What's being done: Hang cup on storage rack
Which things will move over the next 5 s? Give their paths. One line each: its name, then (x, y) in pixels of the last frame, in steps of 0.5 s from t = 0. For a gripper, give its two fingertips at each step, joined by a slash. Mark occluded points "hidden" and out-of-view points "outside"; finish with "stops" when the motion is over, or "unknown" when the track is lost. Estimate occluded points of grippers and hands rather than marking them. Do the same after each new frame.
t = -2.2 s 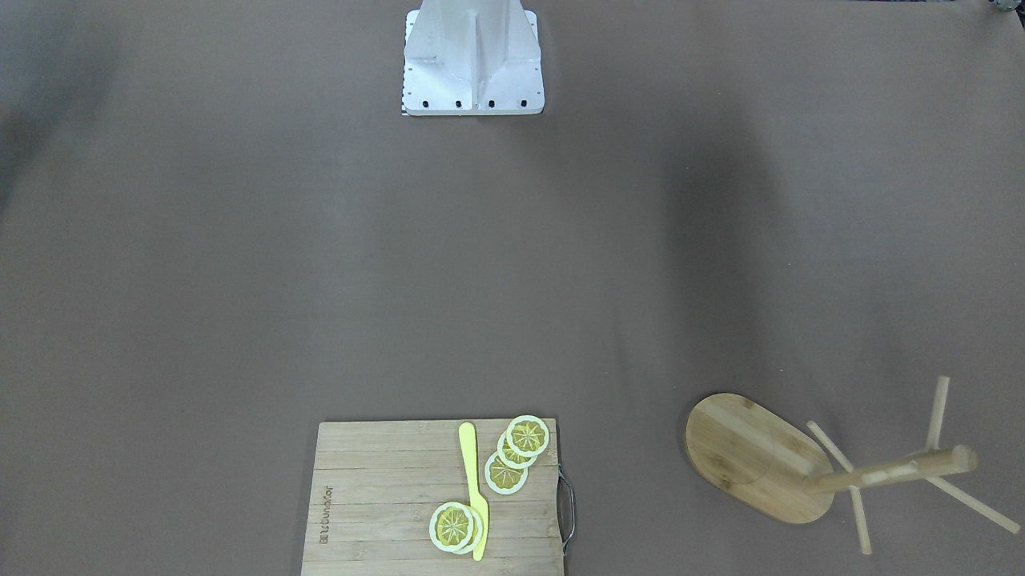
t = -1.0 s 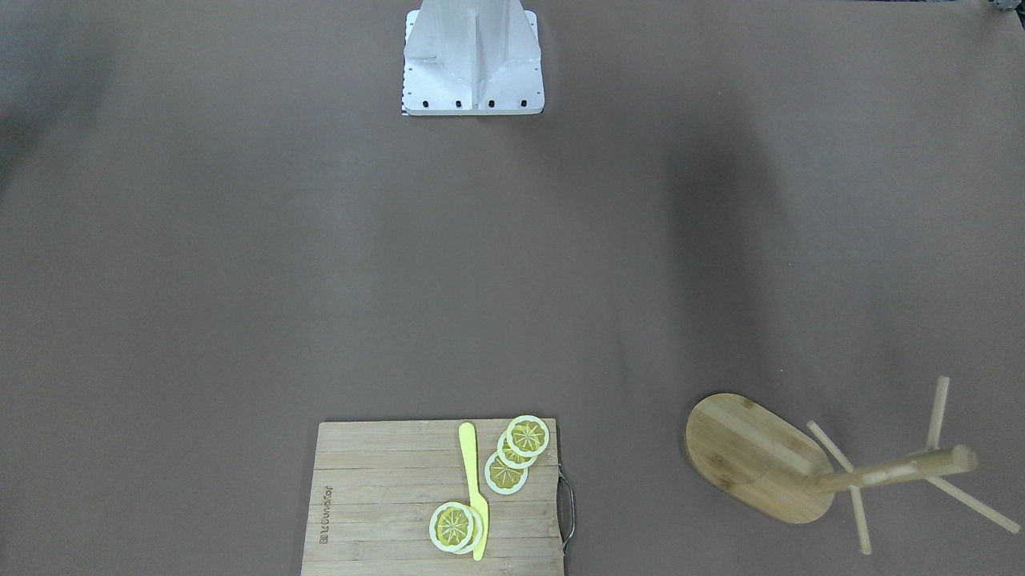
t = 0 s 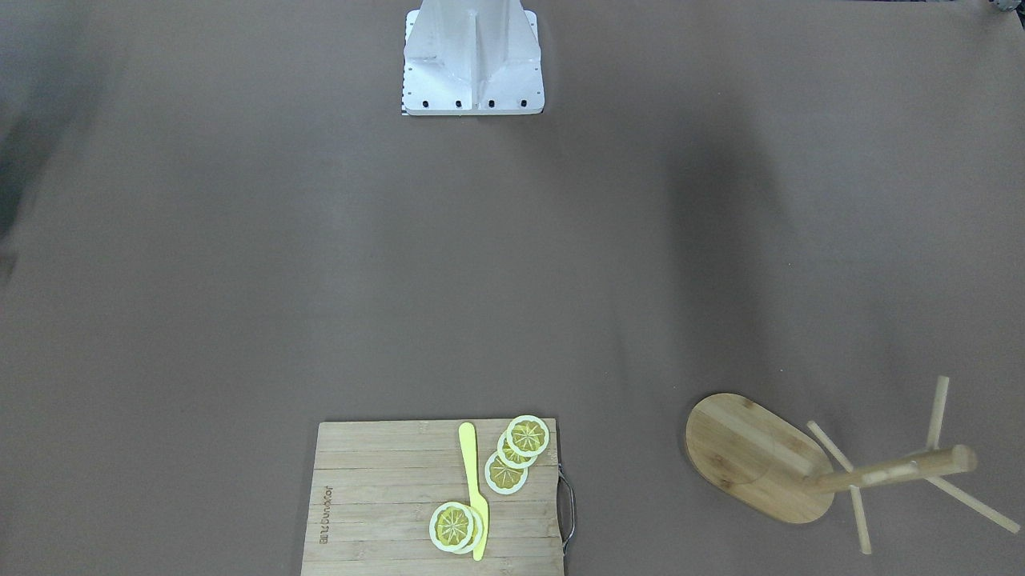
blue mug: hidden hidden (162, 270) (270, 276) (405, 282) (499, 288) (517, 294) (527, 297) stops
robot's left gripper: outside outside outside outside outside outside outside outside outside outside (1022, 239)/(956, 204)
robot's right gripper: outside outside (91, 249)/(89, 248) (279, 242)/(277, 241) (410, 243)/(408, 241) (491, 263)/(489, 262) (507, 270)/(506, 269) (507, 270)/(505, 268) (519, 284)/(492, 259) (491, 284)/(442, 252) (377, 301)/(319, 275)

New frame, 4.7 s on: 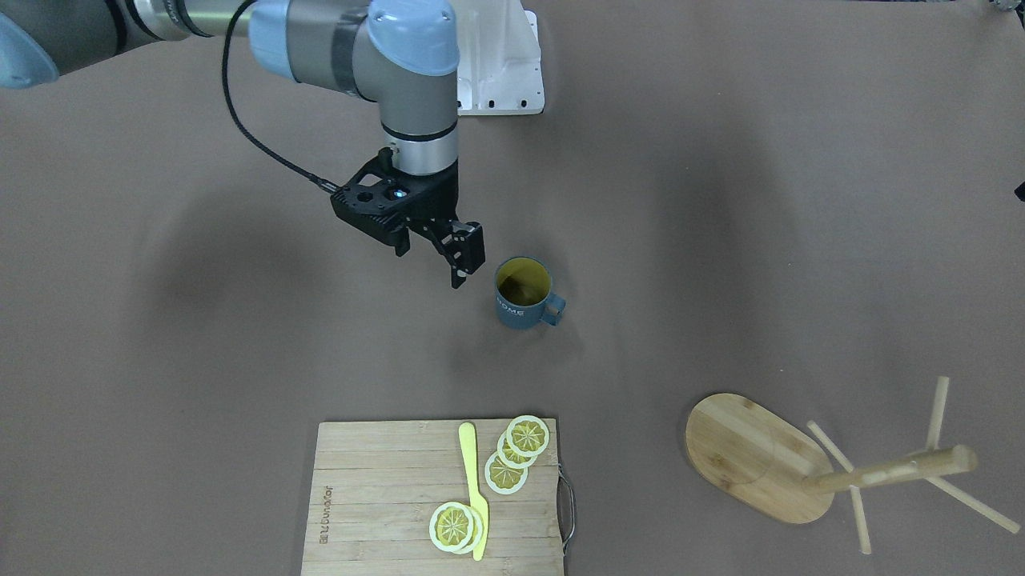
robot's left gripper: outside/(1022, 198) (973, 242)/(911, 205) (827, 266)/(771, 227) (720, 291)/(665, 253) (674, 312)/(625, 279) (618, 320)/(580, 296) (599, 327)/(568, 307) (590, 321)/(561, 302) (577, 313)/(553, 297) (569, 313)/(551, 301) (567, 314)/(549, 302)
robot's right gripper: (458, 284)/(406, 255) (327, 316)/(265, 292) (72, 334)/outside outside outside outside stops

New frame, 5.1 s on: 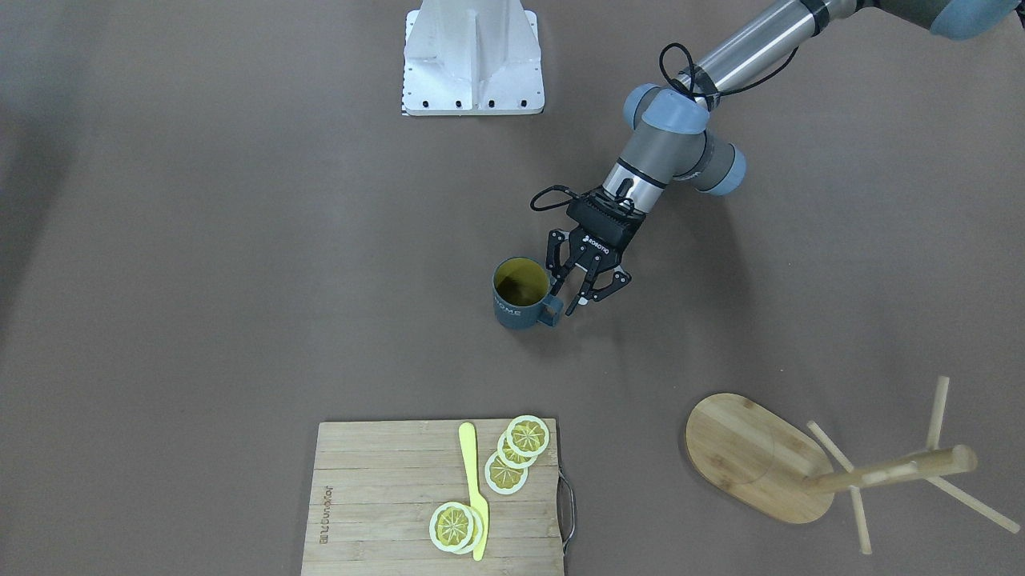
blue mug: (524, 294) (522, 294) (520, 294) (520, 294) (523, 293) (518, 290) (511, 287) (527, 293) (572, 312) (618, 330) (711, 406)
robot's left gripper: (567, 315)/(549, 303) (574, 322)/(556, 310) (566, 322)/(548, 310) (561, 326)/(545, 316) (558, 325)/(548, 318) (550, 322)/(547, 320) (539, 313)/(536, 311) (527, 296)/(525, 295) (525, 280)/(525, 280) (575, 312)/(576, 312) (653, 387)/(656, 389)

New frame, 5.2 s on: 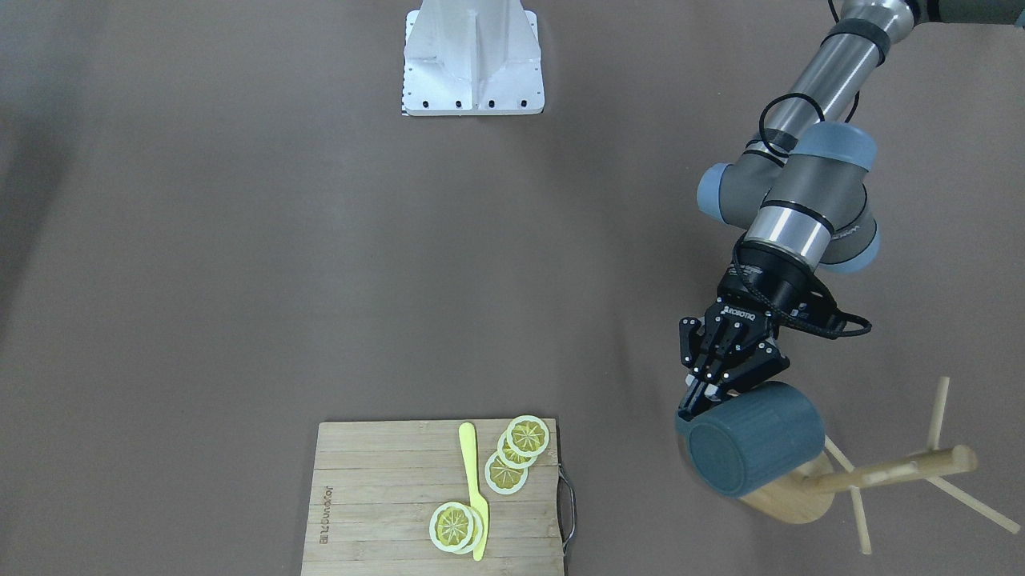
blue mug: (751, 438) (778, 450) (806, 462) (825, 469) (836, 470) (846, 470) (856, 470) (862, 471) (862, 471) (862, 474) (862, 482)
robot's left gripper: (689, 416)/(692, 417) (730, 446)/(734, 448) (747, 444)/(750, 446) (757, 444)/(760, 446) (774, 448)/(777, 450) (787, 450)/(790, 452) (792, 448)/(796, 449) (795, 447)/(798, 449) (795, 448)/(798, 450) (795, 448)/(798, 450) (786, 443)/(808, 454)

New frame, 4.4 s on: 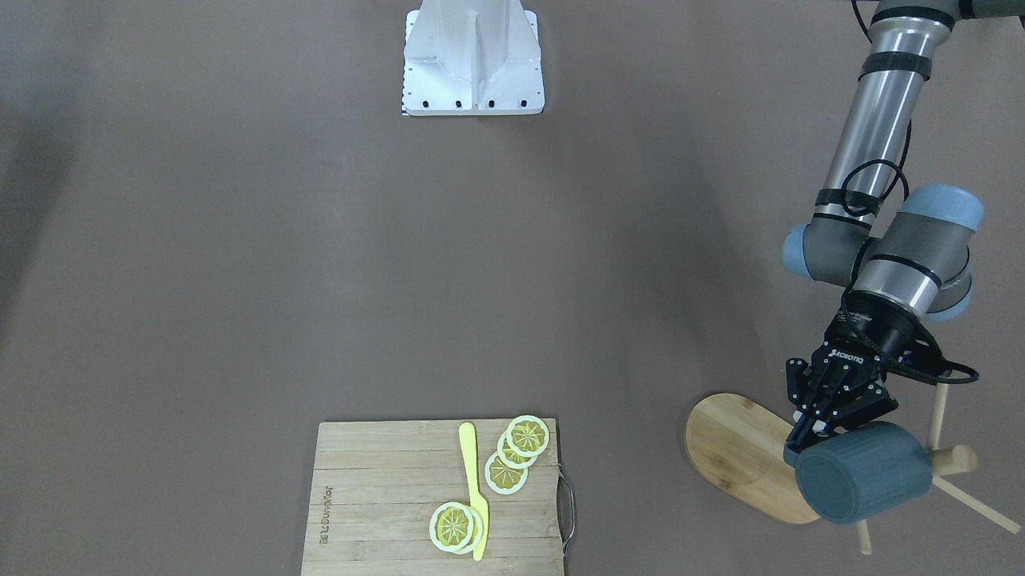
robot's left gripper: (795, 448)/(798, 450) (794, 448)/(799, 450) (773, 426)/(831, 454) (772, 411)/(834, 439) (777, 378)/(839, 400) (776, 347)/(838, 365) (793, 286)/(852, 295) (860, 243)/(895, 230) (929, 252)/(930, 221) (978, 273)/(939, 228) outside/(995, 270)

